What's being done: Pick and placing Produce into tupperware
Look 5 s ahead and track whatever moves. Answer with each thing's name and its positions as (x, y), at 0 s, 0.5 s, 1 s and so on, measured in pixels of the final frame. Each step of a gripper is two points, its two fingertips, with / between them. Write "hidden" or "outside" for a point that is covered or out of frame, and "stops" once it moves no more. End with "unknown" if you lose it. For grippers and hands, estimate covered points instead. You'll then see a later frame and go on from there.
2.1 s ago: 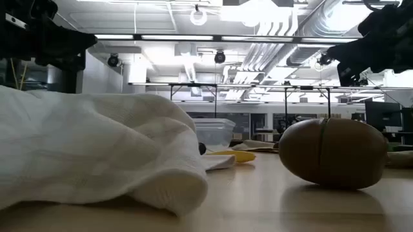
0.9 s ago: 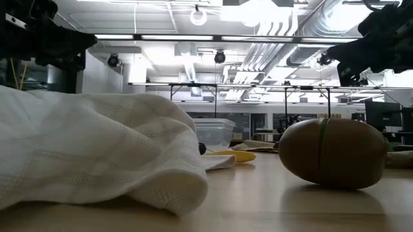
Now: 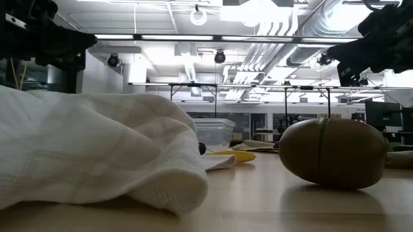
robot's right gripper: (328, 55)/(328, 55) (328, 55)/(328, 55) (325, 56)/(325, 56) (317, 64)/(317, 64) outside (325, 21)/(327, 27) (350, 69)/(348, 76) (374, 107)/(364, 112) (362, 115)/(345, 119) (361, 127)/(342, 128) (370, 143)/(349, 143)

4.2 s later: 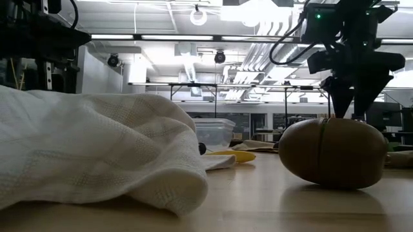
dark green toy vegetable: hidden hidden hidden hidden hidden hidden hidden hidden (276, 85) (248, 25) hidden
robot's right gripper: (357, 119)/(340, 121) (365, 134)/(345, 135) (372, 146)/(351, 146) (369, 147)/(351, 146) (371, 151)/(355, 149) (375, 155)/(358, 154) (373, 155)/(360, 154) (341, 140)/(333, 141) (276, 91)/(274, 96) (233, 23)/(235, 32) outside

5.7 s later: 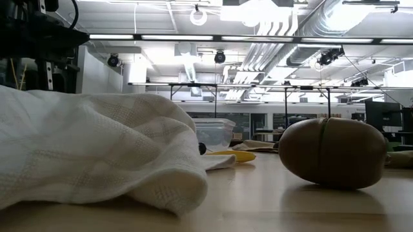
dark green toy vegetable: hidden (231, 1) (211, 21) (196, 54) (193, 82) (194, 109) (196, 121) (197, 124) (198, 129) (199, 133) (199, 135)
robot's right gripper: outside (225, 1)/(229, 7) (206, 27)/(209, 33) (191, 60)/(195, 66) (190, 90)/(193, 94) (192, 118)/(195, 121) (193, 129)/(196, 131) (194, 129)/(198, 131) (196, 133)/(200, 135) stops

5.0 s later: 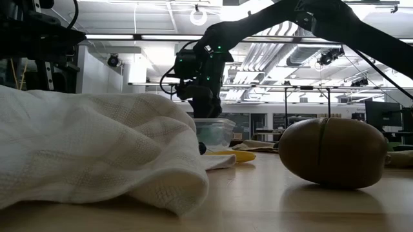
robot's right gripper: (197, 133)/(202, 136) (199, 134)/(204, 136) (191, 114)/(196, 118) (185, 78)/(192, 85) (195, 22)/(201, 34) outside outside outside outside/(280, 12) (311, 33)/(321, 52) (340, 50)/(364, 65)

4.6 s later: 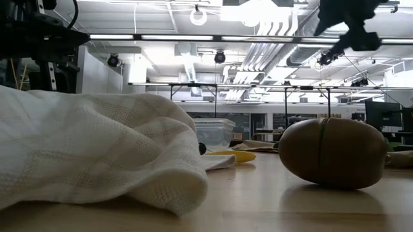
robot's left gripper: (88, 38)/(88, 38) (87, 37)/(87, 37) (83, 36)/(83, 36) (81, 35)/(81, 35) (82, 35)/(82, 35) (82, 35)/(82, 35) (82, 35)/(82, 35) (80, 34)/(80, 34) (78, 31)/(77, 31) stops
robot's right gripper: (316, 39)/(328, 57) (343, 51)/(370, 65) (366, 90)/(403, 92) (358, 103)/(399, 105) (359, 111)/(403, 111) (359, 131)/(403, 130) (355, 130)/(395, 129) (344, 123)/(382, 126) (357, 131)/(400, 133) (353, 144)/(397, 147) (356, 150)/(397, 152)

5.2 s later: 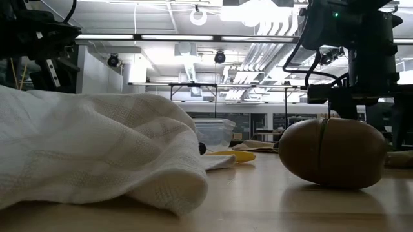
light green toy produce: (383, 149) (383, 149) (383, 149) (383, 149) (383, 149) (384, 148) (372, 142) (349, 130) (315, 113) (265, 87) (225, 66)
robot's right gripper: (358, 150)/(395, 152) (358, 150)/(395, 152) (361, 150)/(397, 152) (363, 150)/(400, 152) (369, 150)/(408, 151) (373, 151)/(404, 151) (374, 151)/(398, 151) (350, 139)/(371, 141) (296, 113)/(312, 119) (243, 79)/(253, 89) (222, 64)/(228, 74)

